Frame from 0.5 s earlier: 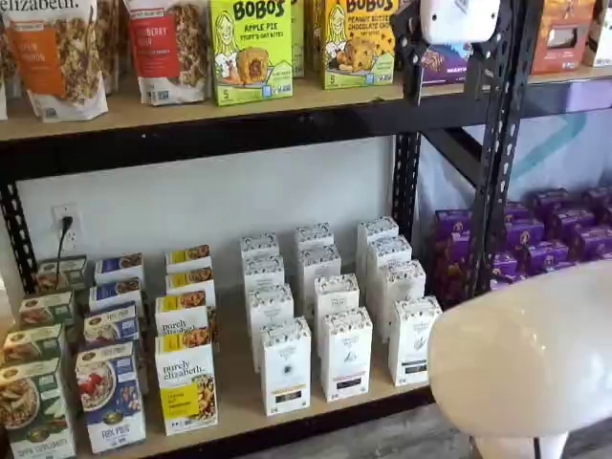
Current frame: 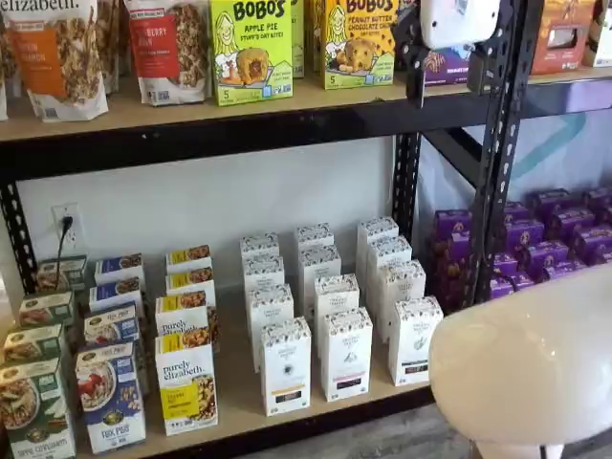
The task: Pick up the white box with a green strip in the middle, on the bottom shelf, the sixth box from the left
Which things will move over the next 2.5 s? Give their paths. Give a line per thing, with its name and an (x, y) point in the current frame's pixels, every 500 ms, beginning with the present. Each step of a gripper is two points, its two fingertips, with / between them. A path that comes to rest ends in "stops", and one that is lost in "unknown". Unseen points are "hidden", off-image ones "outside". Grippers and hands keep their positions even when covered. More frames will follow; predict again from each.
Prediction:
robot gripper: (420, 108)/(479, 96) (413, 145)/(468, 130) (406, 193)/(454, 182) (396, 249)/(441, 235) (383, 292)/(423, 282) (383, 307)/(425, 297)

